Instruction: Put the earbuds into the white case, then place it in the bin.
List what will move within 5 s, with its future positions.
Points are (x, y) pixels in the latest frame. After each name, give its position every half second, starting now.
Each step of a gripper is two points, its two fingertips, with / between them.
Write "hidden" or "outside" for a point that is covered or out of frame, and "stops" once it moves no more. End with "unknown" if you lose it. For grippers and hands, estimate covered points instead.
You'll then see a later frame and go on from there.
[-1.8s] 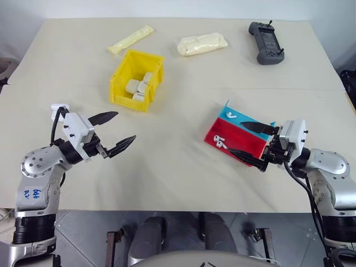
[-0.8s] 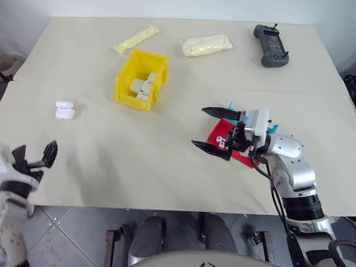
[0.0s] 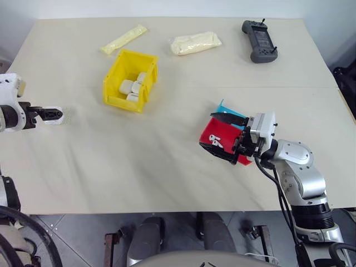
white earbud charging case: (53, 115) (54, 114) (55, 113) (64, 105) (106, 114) (176, 144) (198, 155) (189, 155) (186, 153) stops
white earbud: (217, 144) (218, 143) (219, 144) (219, 144) (220, 145) (221, 145) stops
left gripper: (56, 115)/(63, 114) (59, 118)/(67, 118) (60, 116)/(67, 118) (61, 108)/(80, 115) (98, 112)/(120, 127) (171, 135)/(183, 160) (195, 145)/(203, 172) (186, 146)/(195, 171) (183, 145)/(192, 168) stops
right gripper: (210, 115)/(199, 143) (210, 111)/(198, 140) (211, 113)/(199, 140) (211, 116)/(199, 144) (226, 122)/(213, 150) (290, 142)/(268, 166) (284, 144)/(264, 167) (232, 133)/(219, 157) (222, 134)/(212, 155) (224, 137)/(217, 155) (224, 139)/(218, 153)

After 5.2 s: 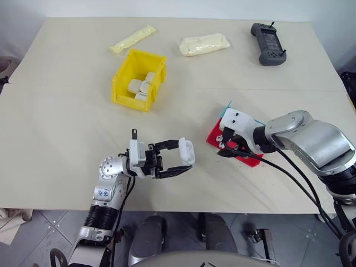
white earbud charging case: (187, 151) (186, 150) (186, 150) (186, 149) (191, 146) (198, 144) (203, 138) (203, 137) (203, 138) (203, 139) (206, 137)
white earbud: (224, 145) (224, 145) (224, 145) (224, 145) (235, 147) (228, 127) (214, 121) (210, 123) stops
left gripper: (183, 144)/(192, 166) (182, 142)/(192, 165) (182, 142)/(192, 165) (182, 142)/(192, 164) (187, 138)/(197, 162) (195, 136)/(204, 162) (199, 130)/(209, 157) (199, 130)/(209, 156) (199, 131)/(209, 157) (199, 132)/(209, 157) (202, 131)/(212, 156)
right gripper: (223, 139)/(217, 153) (222, 141)/(218, 152) (222, 142)/(219, 150) (222, 143)/(220, 149) (234, 144)/(231, 150) (228, 121)/(223, 130) (213, 115)/(207, 123) (209, 117)/(203, 125) stops

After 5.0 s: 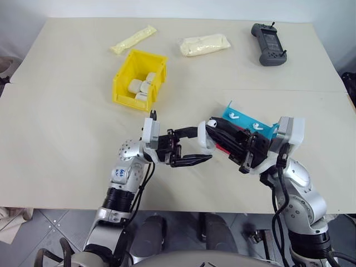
white earbud charging case: (206, 137) (210, 137) (211, 137) (211, 137) (211, 136) (208, 134) (205, 132) (202, 129) (196, 133) (195, 142) (199, 138)
white earbud: (211, 124) (216, 126) (219, 127) (219, 127) (220, 127) (216, 123) (210, 120) (206, 123) (200, 127) (199, 137) (202, 132)
left gripper: (202, 131)/(212, 156) (205, 131)/(215, 155) (207, 131)/(216, 155) (207, 130)/(216, 155) (206, 130)/(215, 155) (204, 128)/(213, 153) (201, 126)/(211, 150) (197, 123)/(209, 147) (192, 127)/(202, 151) (191, 135)/(201, 160) (195, 131)/(206, 156)
right gripper: (210, 117)/(205, 126) (215, 120)/(210, 129) (217, 120)/(212, 130) (218, 120)/(213, 130) (219, 120)/(214, 130) (216, 116)/(210, 125) (210, 113)/(205, 121) (212, 113)/(204, 135) (267, 128)/(248, 152) (308, 115)/(286, 138) (275, 109)/(266, 132)

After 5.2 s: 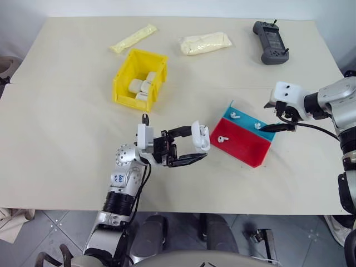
white earbud charging case: (201, 137) (200, 137) (201, 137) (200, 137) (200, 137) (199, 136) (199, 135) (199, 135) (199, 135) (201, 134) (204, 130)
white earbud: (203, 131) (203, 131) (203, 131) (203, 131) (202, 130) (201, 130) (201, 129) (201, 129) (201, 129) (203, 128) (207, 123)
white earbud: (235, 116) (232, 115) (230, 115) (230, 115) (230, 115) (230, 115) (229, 115) (236, 110) (248, 100) (248, 106) (227, 115)
left gripper: (196, 130)/(207, 154) (195, 131)/(208, 154) (196, 131)/(208, 154) (195, 130)/(207, 154) (195, 130)/(207, 153) (194, 129)/(206, 152) (194, 129)/(206, 152) (194, 128)/(206, 151) (194, 128)/(206, 151) (196, 127)/(208, 151) (199, 123)/(211, 147)
right gripper: (264, 107)/(259, 130) (257, 114)/(255, 130) (252, 118)/(252, 126) (250, 120)/(249, 124) (246, 117)/(246, 125) (237, 114)/(238, 123) (228, 111)/(229, 120) (232, 105)/(232, 114) (243, 96)/(242, 104) (246, 102)/(244, 109) (227, 111)/(224, 118)

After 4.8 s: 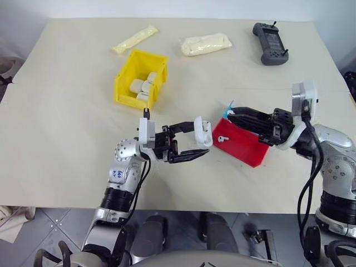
white earbud charging case: (203, 132) (206, 124) (206, 124) (206, 123) (201, 121) (182, 131) (189, 140) (178, 130) (155, 110) (130, 80) (136, 78)
white earbud: (206, 126) (209, 118) (209, 118) (208, 116) (204, 115) (186, 126) hidden hidden hidden hidden hidden
white earbud: (230, 113) (220, 118) (213, 119) (211, 123) (206, 126) (187, 136) hidden hidden hidden hidden hidden
left gripper: (199, 126)/(210, 150) (201, 118)/(212, 142) (201, 118)/(213, 141) (200, 118)/(212, 140) (196, 116)/(206, 139) (179, 125)/(185, 147) (187, 131)/(190, 153) (175, 122)/(181, 141) (149, 107)/(162, 120) (123, 80)/(141, 89) (127, 67)/(147, 79)
right gripper: (231, 109)/(227, 117) (221, 114)/(217, 121) (214, 115)/(210, 121) (213, 119)/(209, 127) (219, 122)/(212, 136) (246, 135)/(243, 140) (210, 132)/(209, 135) (207, 126)/(203, 135) (225, 118)/(215, 137) (238, 112)/(224, 139) (236, 111)/(221, 138)

